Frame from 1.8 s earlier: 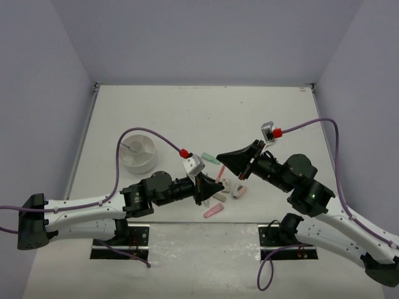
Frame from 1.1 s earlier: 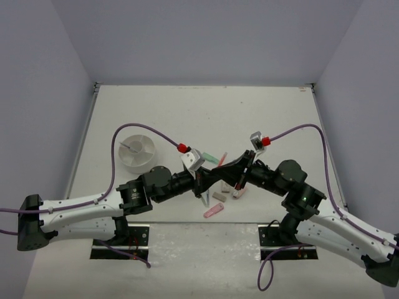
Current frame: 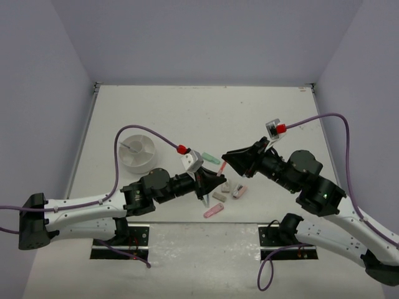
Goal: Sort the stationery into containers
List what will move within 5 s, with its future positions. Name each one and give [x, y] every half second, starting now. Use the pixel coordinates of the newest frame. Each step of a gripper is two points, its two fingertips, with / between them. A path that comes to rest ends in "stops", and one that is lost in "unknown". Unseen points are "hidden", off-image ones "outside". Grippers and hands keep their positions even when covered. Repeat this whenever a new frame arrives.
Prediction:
orange highlighter pen: [220, 172] [218, 170] [215, 165] [214, 162] [217, 164] [213, 157] [207, 141] hidden hidden hidden hidden
robot's left gripper: [225, 177]/[226, 178] [223, 175]/[223, 175] [219, 170]/[219, 171] [216, 166]/[216, 166] [222, 168]/[222, 169] [224, 162]/[224, 163] [191, 131]/[193, 131] [121, 129]/[122, 128] [123, 141]/[124, 140] [121, 143]/[135, 131] [153, 122]/[175, 114]
robot's right gripper: [223, 155]/[227, 152] [220, 154]/[221, 153] [216, 151]/[216, 151] [214, 147]/[215, 147] [212, 151]/[212, 150] [210, 151]/[223, 145] [233, 149]/[249, 144] [232, 160]/[250, 156] [230, 163]/[249, 158] [225, 165]/[244, 159] [219, 164]/[239, 162]

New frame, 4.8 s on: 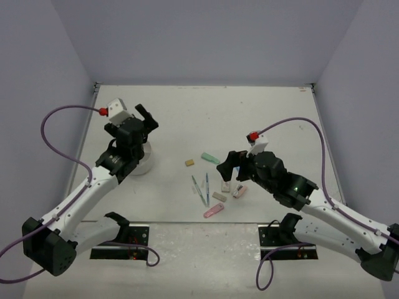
blue pen: [207, 189] [207, 189] [207, 189] [207, 189] [207, 189] [209, 190] [211, 188] [223, 180] [234, 176] [238, 179] [238, 179]
robot's left gripper: [129, 125]/[150, 114] [174, 155]/[195, 148] [166, 163]/[187, 154] [148, 159]/[172, 154] [141, 160]/[165, 158] [142, 160]/[166, 158] [146, 162]/[170, 160] [163, 177]/[179, 171] [183, 188]/[190, 186] [189, 188]/[194, 187] [192, 188]/[194, 187]
robot's right gripper: [218, 166]/[238, 162] [231, 162]/[245, 162] [218, 177]/[228, 176] [207, 184]/[213, 183] [207, 188]/[211, 187] [208, 189]/[211, 188] [210, 187]/[211, 187] [217, 165]/[218, 165] [234, 166]/[236, 166] stops

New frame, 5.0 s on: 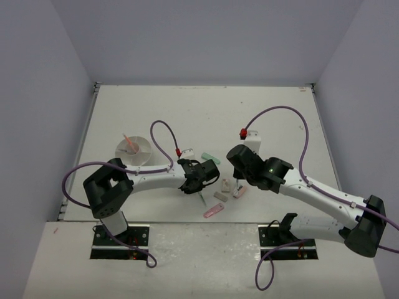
blue pen: [238, 179] [231, 179] [225, 179] [216, 181] [208, 184] [207, 184] [207, 183] [208, 182] [209, 179] [210, 172] [208, 171]
clear bluish pen cap: hidden hidden hidden hidden [201, 154] [201, 154] [202, 156] [204, 158] [207, 157] [208, 151] [208, 151]
robot's left gripper: [191, 188]/[194, 187] [192, 189]/[193, 188] [193, 176]/[194, 176] [201, 156]/[202, 157] [201, 154]/[201, 154] [201, 154]/[202, 154] [202, 156]/[202, 156] [203, 158]/[204, 158] [207, 158]/[207, 158] [210, 159]/[212, 161] [212, 162]/[212, 162]
robot's right gripper: [237, 167]/[239, 167] [236, 169]/[238, 169] [227, 175]/[228, 175] [211, 180]/[211, 180] [206, 185]/[207, 184] [206, 185]/[206, 184] [206, 184]/[207, 183] [207, 182]/[208, 181] [208, 178]/[209, 177] [210, 172]/[210, 171] [205, 172]/[206, 171]

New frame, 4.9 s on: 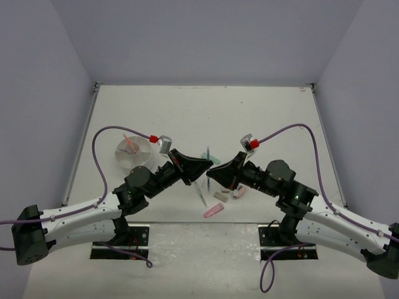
robot's left gripper: [212, 161]/[212, 162] [211, 165]/[211, 165] [205, 152]/[214, 161] [209, 151]/[214, 154] [213, 153]/[214, 154] [214, 145]/[214, 146] [212, 145]/[212, 146] [204, 148]/[215, 155] [202, 145]/[215, 152] [210, 151]/[215, 154] [206, 152]/[213, 155]
robot's right gripper: [206, 172]/[207, 171] [200, 176]/[202, 173] [200, 175]/[201, 175] [201, 177]/[202, 176] [202, 174]/[203, 173] [206, 163]/[207, 162] [203, 161]/[204, 160] [201, 167]/[202, 166] [199, 169]/[199, 168] [199, 169]/[200, 168] [204, 168]/[205, 167]

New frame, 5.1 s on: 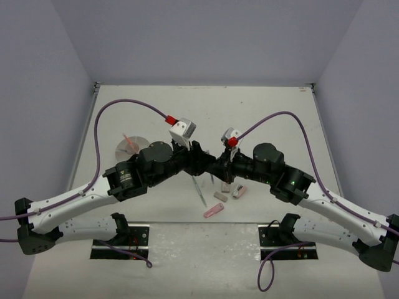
blue pen: [210, 168] [211, 171] [188, 151] hidden hidden hidden hidden [127, 149] stops
clear bluish pen cap: [208, 153] hidden hidden hidden hidden hidden hidden [121, 147] stops
robot's left gripper: [207, 153]/[215, 157] [214, 157]/[216, 159] [203, 148]/[203, 148] [135, 121]/[135, 121] [113, 122]/[113, 122] [111, 140]/[123, 131] [135, 138]/[157, 126] [182, 184]/[202, 177] [193, 194]/[206, 189] [192, 195]/[200, 192] [188, 191]/[191, 190]
robot's right gripper: [205, 167]/[206, 166] [206, 170]/[207, 169] [202, 177]/[215, 157] [207, 171]/[222, 152] [206, 171]/[221, 152] [204, 172]/[219, 153] [214, 156]/[235, 145] [240, 139]/[263, 139] [238, 141]/[262, 141] [239, 141]/[262, 141] [235, 143]/[258, 142]

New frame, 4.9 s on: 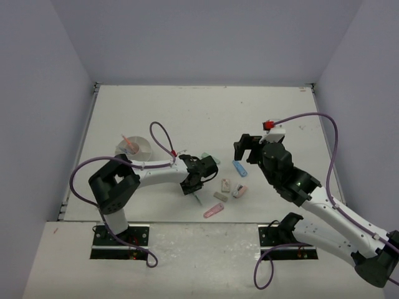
green pen: [193, 192] [180, 176] [160, 165] [161, 164] [162, 164] [163, 164] [171, 169] [189, 178] [200, 186] stops
clear greenish pen cap: hidden [203, 184] [203, 184] [203, 184] [203, 184] [203, 184] [207, 170] [212, 151] [204, 164] [201, 163] [199, 164]
robot's left gripper: [188, 191]/[192, 189] [180, 175]/[180, 175] [159, 160]/[159, 160] [161, 163]/[161, 163] [162, 164]/[162, 164] [163, 164]/[163, 164] [165, 165]/[165, 165] [197, 179]/[197, 179] [200, 184]/[200, 184] stops
robot's right gripper: [235, 143]/[259, 142] [214, 152]/[234, 147] [196, 167]/[213, 167] [198, 177]/[210, 178] [202, 179]/[208, 180] [203, 180]/[204, 180] [202, 170]/[203, 170] [209, 147]/[210, 147] [203, 159]/[203, 158] [201, 157]/[201, 156] [198, 158]/[199, 157]

